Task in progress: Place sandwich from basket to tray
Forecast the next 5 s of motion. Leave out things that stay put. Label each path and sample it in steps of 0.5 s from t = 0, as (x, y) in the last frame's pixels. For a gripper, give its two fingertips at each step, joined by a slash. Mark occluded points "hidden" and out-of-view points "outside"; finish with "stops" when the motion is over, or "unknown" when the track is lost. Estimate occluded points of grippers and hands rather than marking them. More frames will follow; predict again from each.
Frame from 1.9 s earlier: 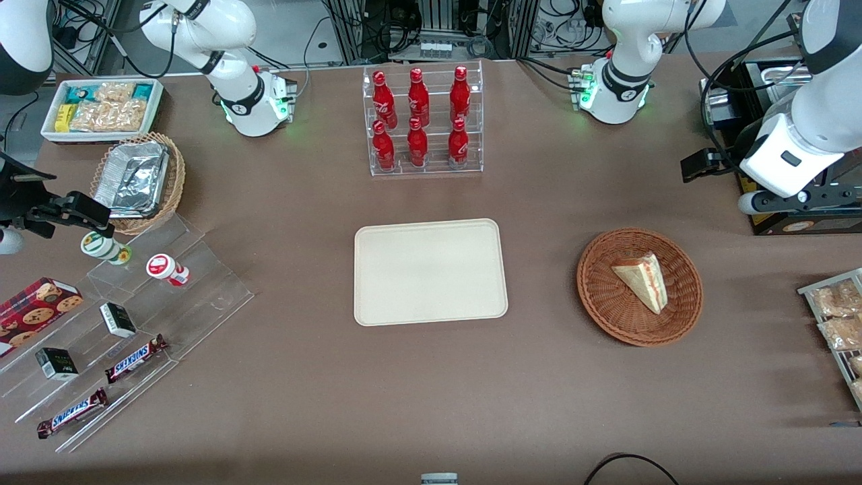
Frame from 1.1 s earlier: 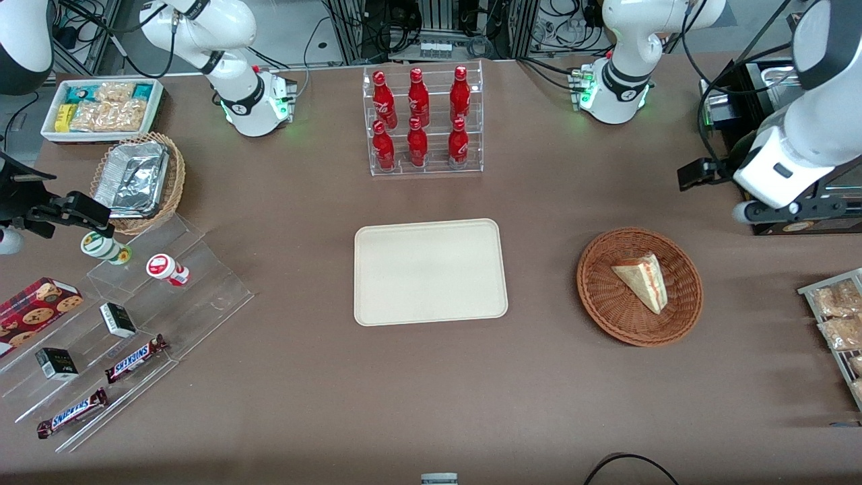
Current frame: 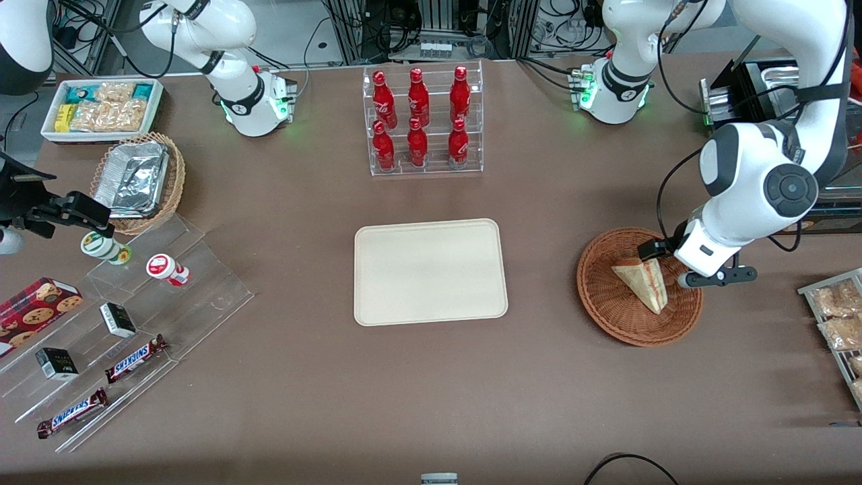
wrapped triangular sandwich: (644, 280) (644, 280) (644, 280) (644, 280) (644, 280) (640, 275) (607, 266) (554, 263) (495, 265) (470, 268) (446, 271)
gripper: (644, 258)/(684, 253) (644, 270)/(679, 258) (641, 277)/(670, 256) (632, 278)/(660, 258) (634, 276)/(651, 264) (642, 266)/(649, 261) (608, 254)/(614, 251) (550, 242)/(556, 241) (492, 245)/(498, 245) (446, 242)/(452, 242) (434, 255)/(440, 255)

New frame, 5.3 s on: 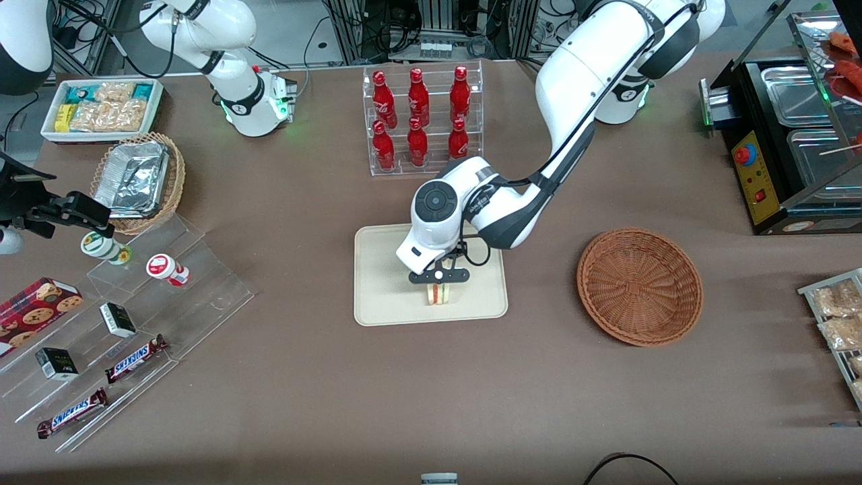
gripper: (435, 260)/(441, 260) (432, 257)/(438, 257) (432, 258)/(439, 257) (420, 259)/(452, 255) (420, 253)/(459, 248) (447, 250)/(489, 248) (495, 254)/(540, 248) (540, 256)/(586, 249) (597, 242)/(645, 237) (645, 196)/(696, 195) (684, 155)/(736, 156)

